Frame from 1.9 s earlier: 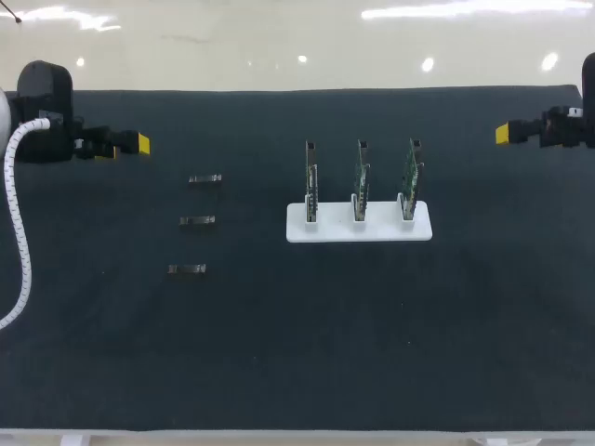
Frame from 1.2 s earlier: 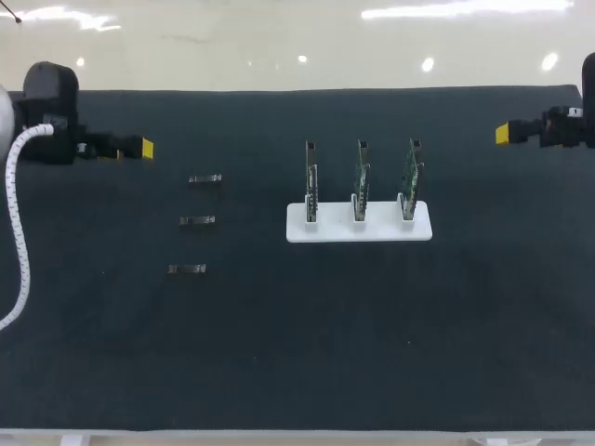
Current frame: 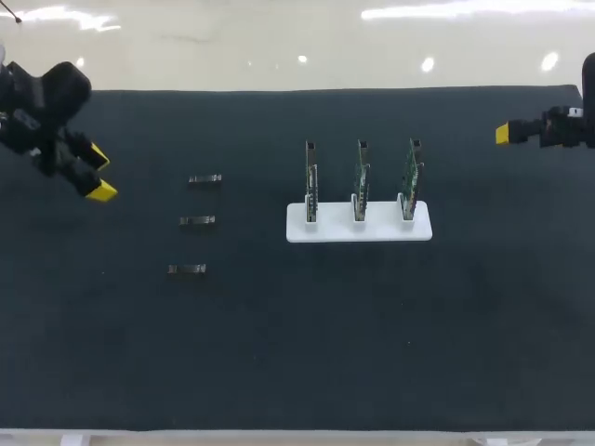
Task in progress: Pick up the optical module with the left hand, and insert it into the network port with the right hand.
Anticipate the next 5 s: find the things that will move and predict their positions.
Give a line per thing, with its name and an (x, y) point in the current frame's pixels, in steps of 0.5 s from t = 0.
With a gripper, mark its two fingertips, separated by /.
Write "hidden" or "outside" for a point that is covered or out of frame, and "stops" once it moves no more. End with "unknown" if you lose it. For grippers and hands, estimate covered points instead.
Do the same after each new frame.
robot's left gripper: (102, 162)/(111, 200) (103, 160)/(112, 197) (103, 160)/(112, 197) (103, 160)/(112, 197) (103, 160)/(112, 197) (108, 166)/(112, 207) (131, 195)/(126, 240) (150, 216)/(145, 259) (161, 226)/(156, 269) (166, 236)/(161, 279) (174, 246)/(170, 290)
robot's right gripper: (501, 140)/(542, 143) (495, 138)/(535, 136) (454, 110)/(484, 84) (417, 120)/(425, 77) (428, 125)/(424, 86) stops

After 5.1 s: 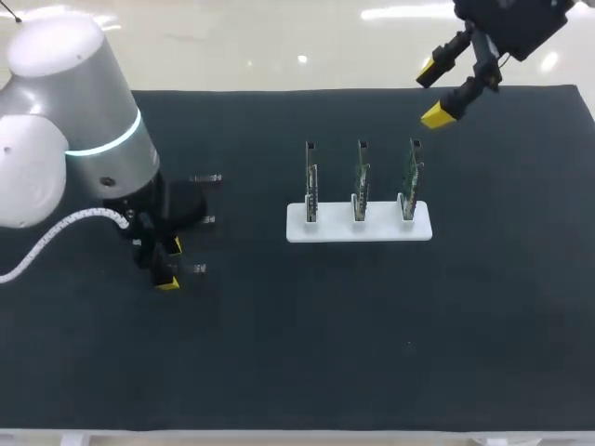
small metal optical module: (187, 269) (187, 269) (190, 262) (171, 218) (132, 167) (88, 138) (89, 136) (130, 128) (190, 118) (261, 118) (303, 120)
robot's left gripper: (175, 248)/(171, 291) (175, 254)/(173, 292) (176, 258)/(175, 276) (160, 220)/(158, 238) (125, 166)/(119, 186) (88, 144)/(81, 164) (88, 144)/(81, 164) (128, 135)/(122, 155) (196, 124)/(193, 143) (266, 124)/(265, 142) (305, 125)/(304, 144)

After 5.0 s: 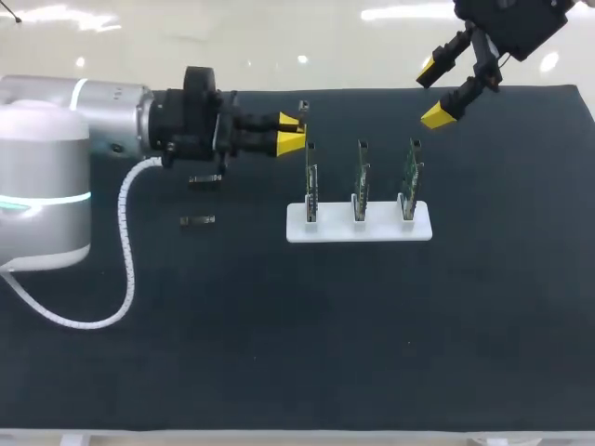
robot's left gripper: (305, 125)/(304, 144) (307, 125)/(306, 144) (307, 125)/(306, 144) (307, 125)/(306, 144) (307, 125)/(306, 144) (307, 125)/(306, 144) (307, 125)/(306, 144) (307, 125)/(306, 144) (307, 125)/(307, 144) (308, 113)/(306, 157) (291, 115)/(290, 158)
robot's right gripper: (428, 123)/(423, 86) (428, 123)/(423, 86) (415, 121)/(410, 85) (351, 117)/(354, 79) (319, 127)/(326, 84) (309, 133)/(314, 89) (304, 126)/(307, 94) (303, 118)/(304, 101) (303, 115)/(304, 108) stops

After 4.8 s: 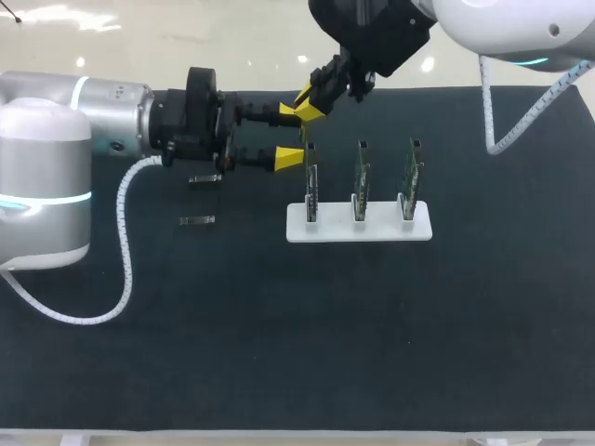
robot's left gripper: (304, 115)/(302, 160) (260, 119)/(257, 163) (205, 103)/(198, 145) (182, 99)/(171, 141) stops
robot's right gripper: (303, 115)/(303, 108) (301, 114)/(301, 107) (298, 113)/(299, 106) (300, 113)/(300, 106) (297, 110)/(297, 104) (301, 115)/(302, 109) (305, 120)/(305, 114) (308, 123)/(308, 117) stops

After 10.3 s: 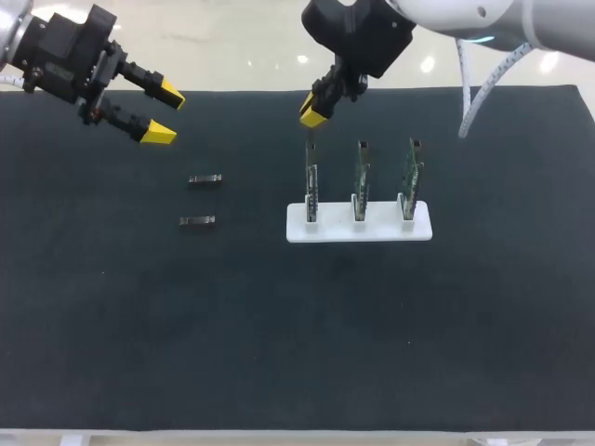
small metal optical module: (311, 130) (311, 132) (311, 133) (311, 135) (311, 141) (311, 147) (311, 151) stops
robot's right gripper: (307, 122)/(308, 117) (308, 123)/(308, 117) (309, 123)/(309, 117) (310, 125)/(310, 119) (311, 125)/(313, 109) (312, 118)/(313, 109) (310, 125)/(310, 125) (311, 133)/(311, 132) (311, 141)/(311, 140) (311, 144)/(311, 143) (309, 137)/(309, 136)

